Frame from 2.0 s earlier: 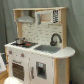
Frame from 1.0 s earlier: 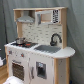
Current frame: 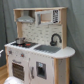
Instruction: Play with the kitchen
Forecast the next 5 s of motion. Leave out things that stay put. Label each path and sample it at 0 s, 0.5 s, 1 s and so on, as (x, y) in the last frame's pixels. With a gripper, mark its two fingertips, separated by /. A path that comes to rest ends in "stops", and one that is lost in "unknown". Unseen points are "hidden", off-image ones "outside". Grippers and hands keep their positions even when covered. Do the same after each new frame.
gripper: outside/(3, 49) outside/(1, 44) outside outside outside outside/(0, 26) outside/(3, 23) (6, 10)/(9, 21) (14, 10)/(17, 22) (20, 9)/(23, 21) (24, 8)/(26, 20)

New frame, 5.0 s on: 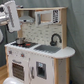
white toy microwave door: (47, 18) (47, 18) (47, 18) (47, 18) (47, 18) (47, 18) (47, 18) (47, 18) (46, 17) (45, 17) (45, 17)
gripper: (24, 8)/(26, 20) (31, 10)/(33, 22) (38, 13)/(39, 24) (42, 14)/(42, 25) (43, 20)/(43, 20) (45, 20)/(45, 20) (47, 19)/(47, 19) (45, 18)/(45, 18) (42, 17)/(42, 17) (40, 17)/(40, 17) (39, 17)/(39, 17)

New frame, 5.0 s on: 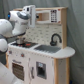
white toy microwave door: (45, 17) (45, 16) (46, 16) (47, 16) (48, 16) stops
gripper: (39, 17)/(39, 17) (38, 16)/(38, 16) (37, 16)/(37, 16) (38, 17)/(38, 17) (35, 15)/(35, 15) (32, 13)/(32, 16) (30, 10)/(29, 18) (23, 12)/(23, 20) (18, 16)/(18, 24) (16, 18)/(15, 26) (14, 21)/(13, 29)

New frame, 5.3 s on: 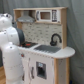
gripper: (14, 24)/(13, 31) (14, 26)/(13, 33) (15, 28)/(13, 34) (14, 30)/(13, 35) (14, 31)/(12, 36) (14, 32)/(13, 37) (14, 33)/(13, 38) (14, 34)/(13, 38) (14, 35)/(13, 39) stops

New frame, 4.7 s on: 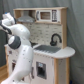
gripper: (14, 36)/(13, 39) (14, 35)/(13, 39) (14, 35)/(13, 38) (16, 35)/(16, 37) (20, 38)/(20, 40) (20, 40)/(20, 42) (20, 42)/(20, 42) (20, 40)/(20, 40) (21, 38)/(21, 38) (22, 37)/(22, 37) (25, 35)/(25, 35)

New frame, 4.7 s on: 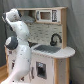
gripper: (23, 36)/(23, 36) (25, 35)/(25, 35) (25, 34)/(25, 34) (23, 34)/(23, 34) (20, 35)/(20, 35) (17, 36)/(17, 36) (16, 37)/(16, 37) (19, 37)/(19, 37) (21, 38)/(21, 38) (22, 39)/(22, 39) (22, 39)/(22, 39)

